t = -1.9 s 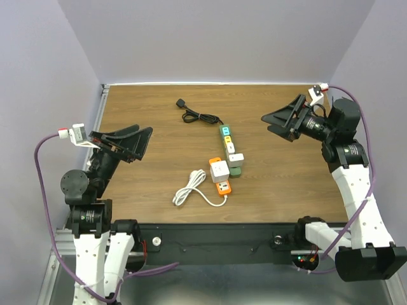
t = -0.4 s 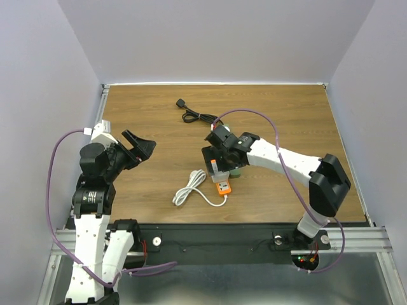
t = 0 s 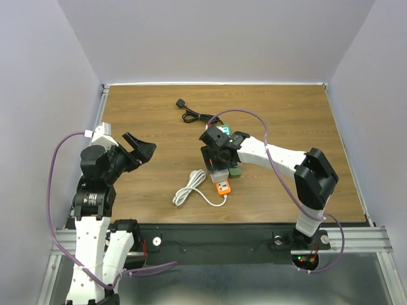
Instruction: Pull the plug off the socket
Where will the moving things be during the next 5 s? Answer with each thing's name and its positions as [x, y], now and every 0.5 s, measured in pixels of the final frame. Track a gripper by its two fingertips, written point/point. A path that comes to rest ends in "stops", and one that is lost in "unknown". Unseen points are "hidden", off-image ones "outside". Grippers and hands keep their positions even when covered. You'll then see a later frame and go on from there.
orange power strip: [220, 177] [220, 177] [211, 170] [188, 157] [175, 150] [173, 148] [176, 148] [170, 150] [170, 147] [173, 146] [175, 147]
white cube adapter: [219, 172] [219, 172] [211, 164] [193, 152] [183, 146] [181, 145] [184, 145] [222, 128] [270, 132] [307, 146] [313, 148]
robot's left gripper: [139, 153]/[155, 144] [140, 157]/[156, 148] [143, 161]/[159, 153] [152, 165]/[168, 161] [161, 162]/[177, 160] [170, 160]/[183, 159] [173, 159]/[179, 158] [166, 160]/[173, 158] [168, 156]/[175, 154] [169, 156]/[176, 155] [172, 158]/[178, 156]
robot's right gripper: [210, 172]/[225, 168] [209, 177]/[227, 172] [202, 167]/[216, 165] [176, 145]/[189, 150] [171, 146]/[183, 152] [169, 145]/[181, 152] [172, 145]/[184, 151] [212, 125]/[220, 134] [262, 127]/[273, 136] [309, 148]/[321, 155] [312, 148]/[324, 154]

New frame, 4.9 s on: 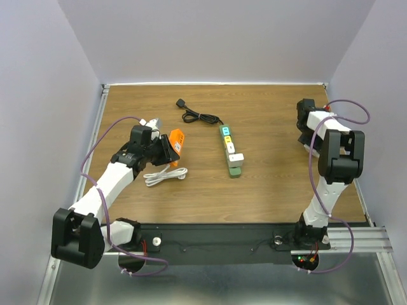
orange power strip: [175, 147] [175, 147] [144, 134] [122, 122] [139, 134] [149, 142] [149, 142] hidden [149, 142] hidden hidden
white cube adapter: [313, 148] [314, 148] [315, 154] [309, 161] hidden hidden hidden hidden hidden hidden hidden
green power strip: [230, 151] [230, 151] [230, 151] [230, 151] [230, 151] [226, 153] [218, 156] [210, 160] [201, 165] [197, 168] [197, 166]
teal plug: [226, 132] [226, 132] [226, 132] [226, 132] [226, 132] [222, 133] [214, 136] [206, 140] [197, 145] [192, 146] [192, 144]
yellow plug: [228, 140] [228, 140] [228, 140] [228, 140] [228, 140] [224, 142] [218, 145] [211, 149] [203, 154] [197, 155] [197, 153]
small white plug: [230, 149] [230, 149] [230, 149] [230, 149] [230, 149] [227, 151] [222, 154] [217, 158] [210, 163] [204, 166] [204, 163]
large white plug: [236, 160] [236, 160] [236, 160] [236, 160] [236, 160] [233, 162] [228, 164] [224, 168] [218, 173] [213, 174] [213, 172]
robot's left gripper: [172, 158]/[178, 156] [171, 158]/[178, 156] [143, 145]/[150, 141] [115, 128]/[121, 124] [130, 148]/[144, 137] [132, 142]/[147, 134] [145, 152]/[159, 145] [164, 150]/[178, 143] [178, 149]/[192, 139] [175, 146]/[188, 134] [180, 148]/[191, 134]
robot's right gripper: [312, 148]/[324, 154] [308, 138]/[327, 146] [283, 121]/[303, 130] [240, 142]/[260, 142] [225, 148]/[245, 145] [224, 151]/[238, 148] [225, 153]/[230, 152] [208, 158]/[212, 158] [200, 165]/[205, 164] stops

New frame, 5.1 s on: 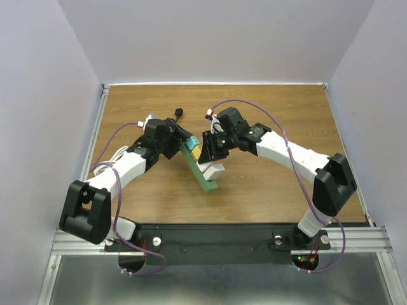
green power strip: [198, 166] [197, 166] [198, 170] [200, 173] [203, 175] [204, 177] [207, 179] [208, 181] [206, 182] [210, 179] [208, 180]
teal plug: [193, 143] [194, 142] [195, 146] [198, 150] [201, 154] [203, 156] [205, 158] [206, 160] [205, 160] [210, 157] [227, 139]
yellow plug: [198, 152] [199, 152] [200, 156] [202, 160] [205, 164] [207, 166] [209, 169] stops
small white plug: [205, 163] [205, 163] [207, 167] [210, 170] [213, 174] [213, 177] [215, 179] [216, 181] [214, 182] [218, 179] [217, 180]
large white plug: [214, 172] [213, 173] [215, 177] [217, 181] [220, 185] [220, 187] [222, 189] [223, 192] [221, 193] [225, 190] [224, 190]
robot's left gripper: [180, 147]/[191, 134] [185, 143]/[189, 138] [186, 144]/[191, 139] [188, 147]/[193, 143] [192, 151]/[197, 147] [195, 152]/[200, 149] [197, 153]/[202, 149] [198, 155]/[203, 152] [197, 156]/[202, 153] [199, 153]/[203, 150] [202, 150]/[206, 148]
robot's right gripper: [198, 163]/[202, 162] [197, 162]/[201, 162] [189, 164]/[203, 162] [195, 167]/[211, 163] [201, 172]/[215, 166] [202, 167]/[210, 163] [206, 167]/[211, 165] [201, 166]/[212, 161] [199, 166]/[208, 163] [205, 161]/[209, 160] [220, 148]/[225, 147]

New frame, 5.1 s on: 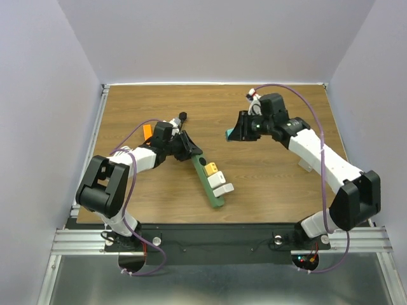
green power strip: [207, 180] [204, 183] [202, 184] [202, 184] [202, 184] [202, 184] [200, 184] [198, 182] [199, 181] [201, 178] [206, 173]
teal plug: [231, 135] [264, 142] [294, 149] hidden hidden [291, 149] [291, 149] [291, 149] [291, 149] [291, 149] hidden
yellow plug: [211, 169] [208, 171] [205, 173] [205, 173] [205, 173] [205, 173] [204, 173] [202, 172] [203, 171] [205, 169] [210, 165]
small white plug: [216, 180] [213, 182] [211, 184] [211, 184] [211, 184] [210, 184] [209, 185] [207, 183] [207, 183] [209, 181] [214, 176]
large white plug: [223, 190] [220, 193] [217, 196] [216, 196] [216, 196] [216, 196] [214, 196] [212, 194] [213, 194] [215, 192] [220, 188]
robot's left gripper: [197, 155]/[202, 152] [194, 159]/[199, 156] [193, 158]/[199, 155] [194, 157]/[199, 155] [195, 156]/[200, 154] [195, 156]/[200, 154] [195, 156]/[200, 154] [187, 155]/[198, 148] [184, 160]/[196, 151] [194, 161]/[199, 159] [195, 163]/[200, 160]
robot's right gripper: [227, 139]/[232, 139] [265, 134]/[271, 135] [295, 149]/[302, 151] [273, 139]/[291, 144] [213, 160]/[225, 158] [199, 177]/[210, 174] [203, 178]/[207, 177] [201, 175]/[205, 174] [200, 175]/[205, 174] [202, 174]/[206, 173] [198, 173]/[205, 172]

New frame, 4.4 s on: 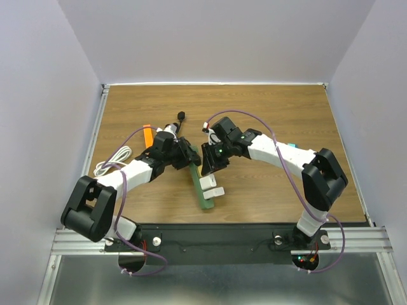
green power strip: [200, 179] [205, 174] [209, 169] [214, 165] [214, 167] [214, 168] [215, 169] [216, 170] [220, 165] [219, 166] [215, 168]
yellow plug: [203, 170] [209, 166] [214, 162] [218, 158] [218, 160] [218, 162] [218, 163] [219, 164] [223, 159] [221, 161] [229, 154]
small white plug: [208, 182] [213, 177] [217, 173] [221, 169] [222, 171] [222, 173] [223, 174] [224, 175] [228, 170] [226, 172] [223, 173]
large white plug: [214, 193] [219, 189] [223, 185] [227, 181] [228, 183] [228, 184] [229, 185] [230, 186] [235, 180] [232, 183] [229, 184]
robot's left gripper: [193, 161]/[200, 158] [195, 163]/[200, 160] [196, 161]/[202, 158] [206, 146]/[211, 143] [208, 146]/[213, 144] [206, 152]/[212, 149] [206, 152]/[212, 150] [207, 154]/[212, 151] [209, 149]/[214, 147] stops
robot's right gripper: [201, 174]/[205, 173] [197, 174]/[206, 172] [204, 170]/[209, 170] [217, 154]/[222, 154] [218, 155]/[222, 155] [217, 161]/[221, 161] [217, 162]/[222, 161] [218, 163]/[223, 162] [222, 159]/[226, 157] [221, 161]/[225, 159] [224, 158]/[229, 156]

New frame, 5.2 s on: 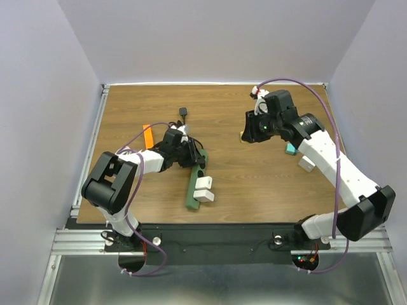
green power strip: [196, 180] [195, 181] [194, 181] [195, 179] [197, 175] [197, 172] [201, 171] [214, 167] stops
yellow plug: [245, 137] [265, 145] [279, 154] [277, 161] [277, 161] hidden hidden [277, 161] [277, 161] hidden hidden
small white plug: [203, 183] [203, 184] [202, 185] [203, 183] [205, 180] [205, 177] [209, 174] [220, 168] [221, 169] [219, 170] [222, 167]
large white plug: [203, 196] [203, 197] [203, 198] [206, 195] [209, 192] [209, 189] [213, 185] [226, 178] [225, 179] [223, 180] [226, 176]
robot's left gripper: [198, 164]/[204, 162] [197, 164]/[203, 162] [195, 164]/[201, 162] [192, 161]/[198, 159] [192, 158]/[198, 156] [192, 155]/[198, 152] [187, 157]/[198, 151] [200, 157]/[200, 157] [215, 162]/[215, 162] stops
robot's right gripper: [241, 138]/[247, 137] [271, 141]/[277, 141] [275, 148]/[291, 149] [223, 161]/[238, 161] [203, 178]/[216, 176] [202, 185]/[207, 184] [204, 182]/[209, 180] [217, 175]/[223, 173] [216, 174]/[222, 172] [213, 174]/[218, 172] [216, 169]/[222, 167]

